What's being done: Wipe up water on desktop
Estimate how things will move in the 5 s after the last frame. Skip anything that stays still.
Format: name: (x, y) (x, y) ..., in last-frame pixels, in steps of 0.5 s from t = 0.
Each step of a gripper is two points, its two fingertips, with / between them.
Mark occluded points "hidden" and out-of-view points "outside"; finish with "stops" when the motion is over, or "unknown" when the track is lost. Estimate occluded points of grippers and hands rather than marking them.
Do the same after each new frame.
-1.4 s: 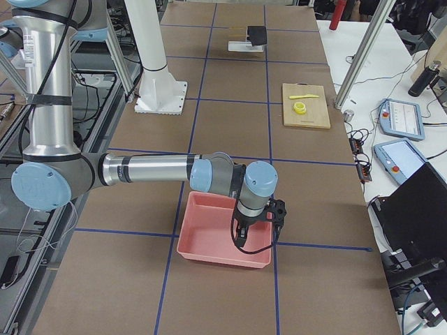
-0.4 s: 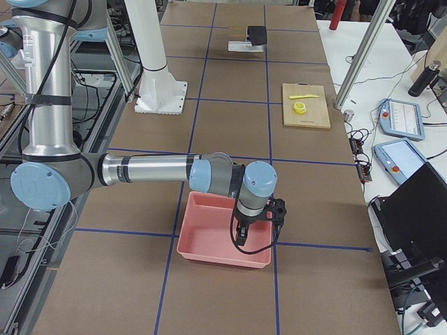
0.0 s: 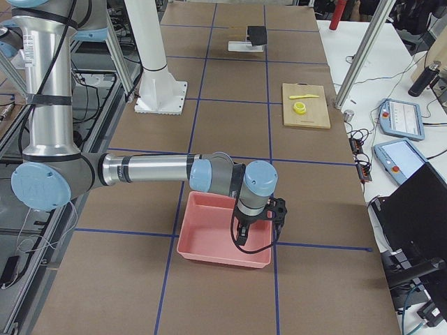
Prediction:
robot's left gripper: outside outside outside outside outside/(259, 3) (255, 13)/(257, 16) (254, 23)/(256, 27) (254, 26)/(256, 29) stops
robot's right gripper: (243, 215)/(239, 240) (244, 214)/(240, 238) (246, 208)/(244, 232) (244, 211)/(242, 236) (245, 210)/(243, 234) (245, 209)/(243, 233) (246, 208)/(243, 233) (246, 208)/(244, 232) stops

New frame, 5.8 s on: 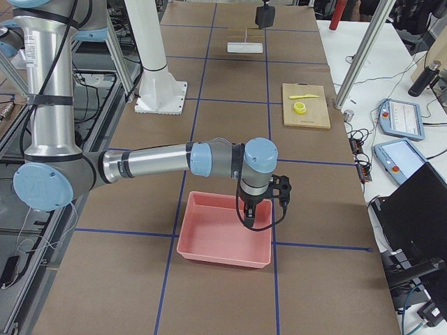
dark grey cloth: (265, 17) (268, 29) (271, 42) (263, 55) (255, 68) (246, 76) (242, 80) (241, 82) (240, 82) (241, 84) (243, 100)
robot's left gripper: (265, 11)/(265, 11) (275, 17)/(275, 17) (274, 35)/(274, 35) (268, 49)/(268, 49) (256, 61)/(257, 61) (248, 71)/(248, 71) (243, 74)/(243, 74) (242, 75)/(243, 75) (242, 75)/(243, 75) (242, 73)/(250, 74) (251, 57)/(265, 59)
robot's right gripper: (249, 198)/(248, 222) (257, 177)/(262, 199) (270, 133)/(280, 151) (266, 92)/(277, 107) (244, 81)/(255, 93) (234, 76)/(246, 87) (232, 75)/(244, 86) (235, 77)/(242, 83) (238, 80)/(239, 80) (238, 79)/(239, 80) (242, 94)/(242, 95)

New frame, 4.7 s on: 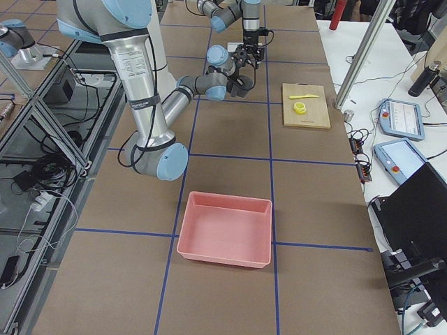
dark grey cloth: (240, 86) (245, 109) (245, 124) (245, 138) (245, 152) (228, 142) (209, 128) (223, 141) (240, 155) (252, 165) (240, 151)
robot's left gripper: (245, 68)/(256, 70) (255, 51)/(269, 52) (260, 29)/(271, 32) (260, 20)/(269, 24) (262, 16)/(270, 21) stops
robot's right gripper: (239, 82)/(239, 82) (245, 104)/(246, 105) (252, 131)/(252, 131) (251, 151)/(252, 151) (242, 148)/(243, 148) (226, 133)/(226, 133) (206, 119)/(206, 119) (223, 131)/(223, 132) (245, 153)/(246, 154) (259, 166)/(260, 167) (247, 149)/(247, 150)

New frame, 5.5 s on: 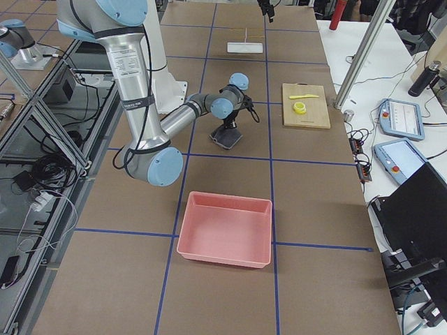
dark grey cloth: (226, 136) (228, 131) (236, 132) (256, 141) (272, 152) (281, 163) (254, 192) (227, 221) (223, 229) stops
robot's left gripper: (264, 17)/(270, 23) (264, 16)/(271, 23) (265, 16)/(271, 23) (265, 16)/(271, 23) (265, 16)/(271, 23) (265, 16)/(271, 23) (264, 16)/(271, 23) (264, 16)/(271, 23) (264, 16)/(270, 23) (265, 12)/(270, 20) outside/(260, 8)
robot's right gripper: (225, 128)/(225, 129) (218, 118)/(218, 118) (239, 131)/(239, 131) (257, 144)/(257, 145) (278, 136)/(278, 136) (280, 154)/(280, 155) (242, 197)/(242, 198) (222, 213)/(222, 215) (221, 214)/(222, 234) (234, 207)/(236, 232) (248, 195)/(248, 219)

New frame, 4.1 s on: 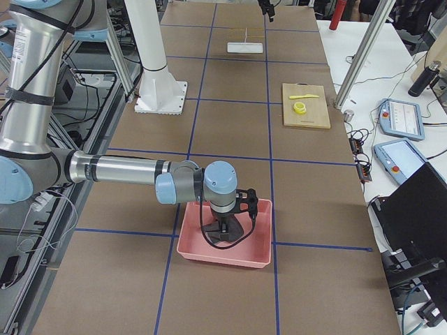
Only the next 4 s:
robot's left gripper: (264, 16)/(270, 23) (265, 8)/(268, 16) outside/(256, 5) outside/(250, 2) outside stops
robot's right gripper: (224, 212)/(225, 235) (238, 204)/(239, 229) (251, 192)/(251, 216) (255, 186)/(255, 210) (254, 189)/(255, 213) (249, 200)/(248, 225) (243, 210)/(242, 235) stops

